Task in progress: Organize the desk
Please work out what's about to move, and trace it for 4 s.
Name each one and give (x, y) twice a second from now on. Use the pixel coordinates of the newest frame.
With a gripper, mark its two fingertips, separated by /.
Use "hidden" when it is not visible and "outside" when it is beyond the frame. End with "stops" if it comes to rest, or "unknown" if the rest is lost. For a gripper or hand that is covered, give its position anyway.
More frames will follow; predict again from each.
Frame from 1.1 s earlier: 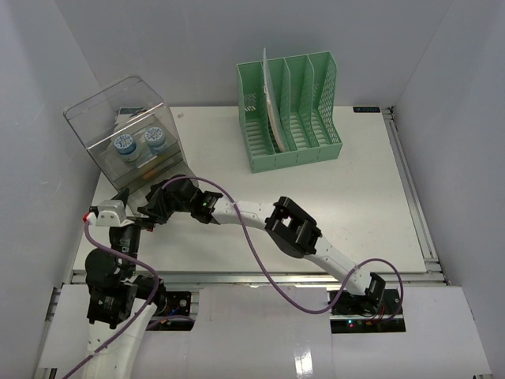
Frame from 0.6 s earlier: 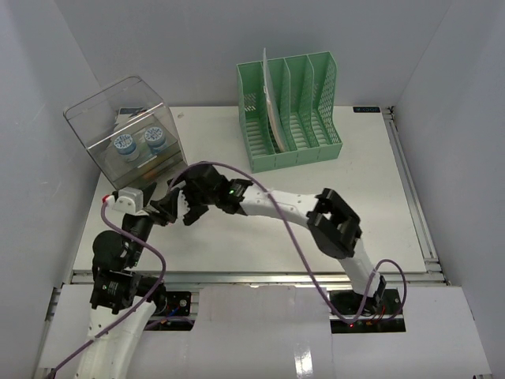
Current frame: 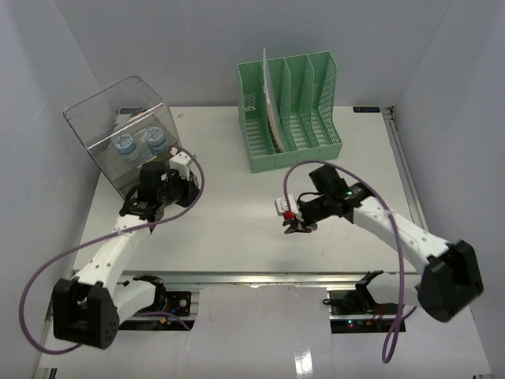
translucent organizer drawer: (156, 180) (156, 180) (154, 178) (148, 171) (143, 165) stops
robot's left gripper: (202, 192)/(202, 192) (188, 200)/(188, 200) (172, 201)/(178, 203) (153, 179)/(174, 188) (168, 166)/(193, 171) (190, 187)/(210, 201) stops
robot's right gripper: (283, 233)/(281, 227) (285, 227)/(284, 218) (286, 228)/(285, 220) (287, 227)/(285, 218) (291, 221)/(291, 211) (301, 213)/(308, 192) (331, 183)/(351, 175) (346, 180)/(368, 179) (346, 182)/(368, 182)

